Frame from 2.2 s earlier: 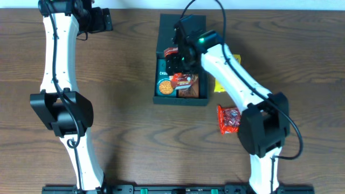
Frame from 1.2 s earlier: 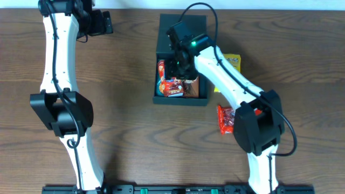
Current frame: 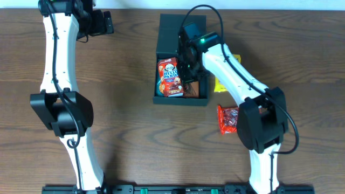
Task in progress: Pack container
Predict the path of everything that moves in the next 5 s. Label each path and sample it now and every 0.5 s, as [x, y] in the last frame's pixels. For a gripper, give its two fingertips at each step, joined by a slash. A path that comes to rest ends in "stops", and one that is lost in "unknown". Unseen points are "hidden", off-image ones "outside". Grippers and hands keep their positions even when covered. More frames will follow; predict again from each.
yellow candy bag: [228, 73] [228, 73] [228, 73] [228, 73] [228, 73] [228, 73] [227, 67] [226, 61] [224, 56] [203, 62] [192, 76]
robot's right gripper: [186, 81]/[186, 81] [179, 90]/[179, 90] [179, 77]/[179, 77] [179, 77]/[179, 77] [205, 52]/[205, 52] [222, 64]/[243, 64] [220, 69]/[236, 69] [228, 69]/[228, 69] [224, 50]/[224, 50] [199, 61]/[199, 61] [191, 76]/[191, 76]

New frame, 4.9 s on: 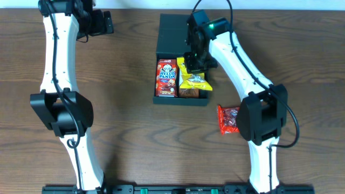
robot's right gripper: [193, 72]/[193, 72] [186, 81]/[199, 78] [194, 79]/[194, 79] [195, 80]/[195, 80] [190, 86]/[190, 86] [188, 84]/[188, 84] [191, 81]/[191, 81] [192, 95]/[192, 95] [192, 90]/[192, 90] [230, 83]/[230, 83] [222, 115]/[238, 121]

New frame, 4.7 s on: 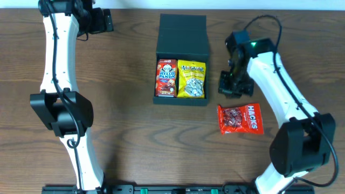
red Hacks candy bag: [240, 119] [240, 119] [243, 118] [246, 106] [250, 93] [251, 93] [252, 92] [252, 89] [239, 67] [205, 59] [192, 73]
robot's right gripper: [228, 98]/[228, 98] [223, 121]/[240, 129] [224, 128]/[236, 137] [231, 114]/[243, 119] [239, 95]/[252, 96] [243, 91]/[258, 101] [237, 87]/[250, 102] [244, 91]/[246, 93] [241, 64]/[244, 65] [202, 63]/[205, 62] [194, 82]/[197, 81]

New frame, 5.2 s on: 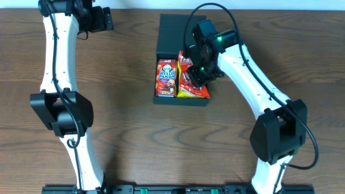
robot's left gripper: [86, 28]/[111, 25] [86, 29]/[111, 26] [86, 30]/[111, 26] [86, 30]/[111, 27] [86, 31]/[111, 27] [86, 31]/[111, 27] [86, 31]/[111, 27] [86, 31]/[111, 27] [86, 31]/[111, 27] [86, 31]/[112, 28] [102, 23]/[128, 22]
robot's right gripper: [191, 84]/[200, 80] [195, 75]/[195, 75] [193, 82]/[193, 82] [191, 81]/[191, 81] [193, 75]/[193, 75] [199, 73]/[199, 73] [199, 68]/[199, 68] [200, 73]/[200, 73] [188, 93]/[188, 93] [189, 93]/[189, 93] [204, 55]/[204, 55]

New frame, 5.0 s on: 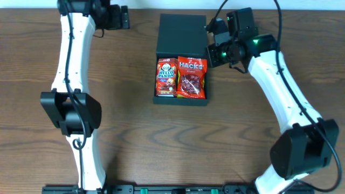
dark hinged box lid: [183, 34] [183, 34] [183, 34] [183, 34] [183, 34] [183, 34] [183, 34] [183, 34] [183, 34] [183, 31] [183, 27]
robot's left gripper: [102, 23]/[128, 22] [101, 24]/[126, 21] [92, 25]/[116, 19] [93, 25]/[117, 19] [112, 20]/[129, 14] [148, 29]/[148, 29] [154, 38]/[155, 38] [155, 42]/[155, 42] [158, 41]/[159, 41] [159, 40]/[160, 39] [160, 34]/[160, 33]
robot's right gripper: [204, 55]/[204, 55] [174, 74]/[174, 74] [166, 82]/[166, 82] [165, 84]/[165, 84] [203, 43]/[203, 43] [219, 41]/[219, 41] [214, 49]/[214, 49] [209, 48]/[209, 48] [204, 47]/[204, 47] [202, 46]/[202, 46] [200, 44]/[200, 44]

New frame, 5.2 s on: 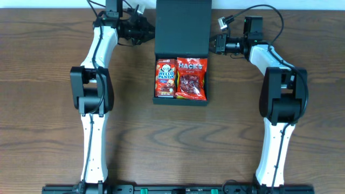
dark hinged box lid: [183, 25] [183, 24] [184, 43] [181, 80] stops
robot's left gripper: [161, 33]/[161, 33] [162, 32]/[163, 32] [160, 31]/[160, 31] [159, 31]/[159, 31] [158, 37]/[159, 37] [163, 31]/[163, 31] [169, 47]/[170, 47] [172, 58]/[173, 58] [177, 69]/[178, 69] [183, 76]/[183, 76] [185, 77]/[185, 77]
robot's right gripper: [200, 43]/[200, 43] [200, 38]/[200, 38] [199, 36]/[199, 36] [199, 36]/[199, 36] [203, 37]/[203, 37] [228, 47]/[228, 47] [243, 61]/[243, 61] [230, 93]/[230, 93] [204, 120]/[204, 120] [193, 129]/[193, 129] [190, 124]/[190, 124]

